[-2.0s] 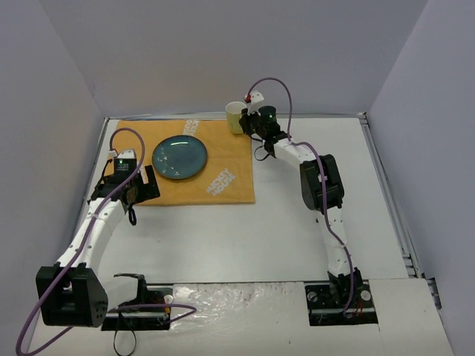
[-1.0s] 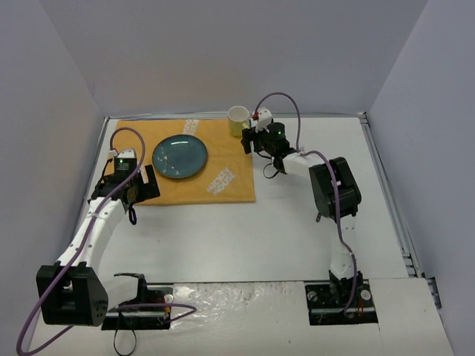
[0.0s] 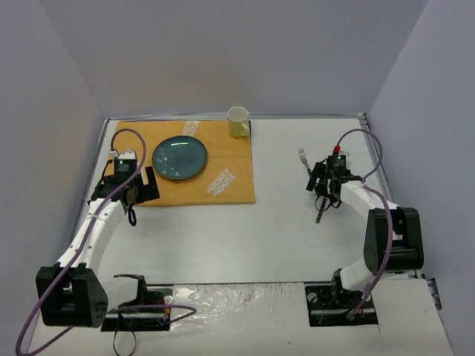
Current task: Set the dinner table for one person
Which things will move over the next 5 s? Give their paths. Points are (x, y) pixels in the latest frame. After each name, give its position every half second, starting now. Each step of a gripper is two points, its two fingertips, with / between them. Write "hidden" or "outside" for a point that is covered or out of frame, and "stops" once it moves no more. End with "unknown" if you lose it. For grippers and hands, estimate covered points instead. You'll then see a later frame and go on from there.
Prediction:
black-handled spoon: (324, 200) (324, 200) (327, 200) (314, 171) (257, 160) (228, 163) stops
robot's right gripper: (311, 188)/(328, 195) (319, 204)/(331, 209) (324, 203)/(326, 204) (319, 179)/(320, 179) (251, 160)/(252, 160) (224, 166)/(225, 166) (226, 171)/(227, 171) (229, 171)/(230, 171) (225, 170)/(238, 171) (280, 143)/(295, 142) (300, 156)/(312, 156)

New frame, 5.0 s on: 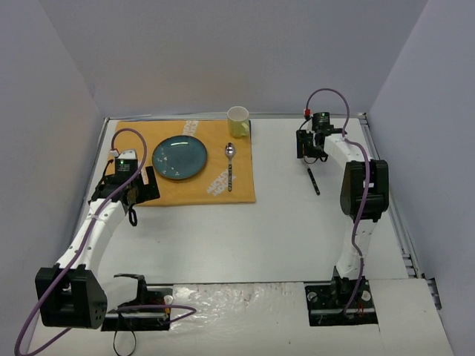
black-handled fork: (310, 171) (309, 171) (298, 177) (246, 201) (221, 221) (219, 220) (219, 220) (219, 220) (219, 220) (208, 217) (154, 182)
robot's left gripper: (127, 200)/(153, 193) (127, 200)/(153, 193) (127, 200)/(153, 194) (129, 199)/(156, 191) (142, 204)/(168, 194) (170, 212)/(195, 202) (204, 227)/(225, 220) (218, 231)/(228, 228) (220, 226)/(225, 224) (213, 224)/(214, 224) (150, 173)/(151, 173)
robot's right gripper: (300, 156)/(312, 156) (301, 167)/(310, 167) (303, 175)/(304, 175) (238, 201)/(239, 200) (218, 217)/(219, 217) (227, 205)/(247, 204) (290, 184)/(315, 192) (291, 184)/(316, 192) (291, 187)/(315, 195) (290, 187)/(315, 195) (288, 175)/(312, 182)

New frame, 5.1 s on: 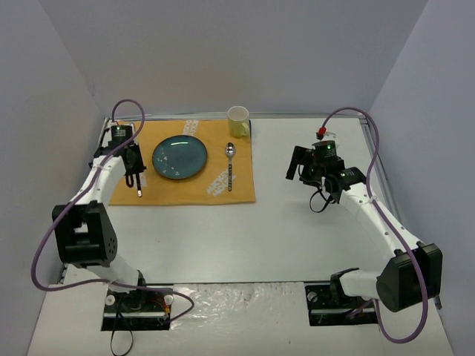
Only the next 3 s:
robot's left gripper: (139, 172)/(140, 171) (134, 174)/(135, 174) (135, 175)/(136, 175) (131, 174)/(136, 175) (107, 156)/(130, 155) (67, 157)/(104, 149) (74, 194)/(111, 185)
robot's right gripper: (288, 173)/(312, 179) (290, 173)/(315, 178) (290, 171)/(315, 176) (289, 171)/(314, 176) (309, 149)/(337, 152) (331, 142)/(365, 145) (336, 146)/(371, 150)

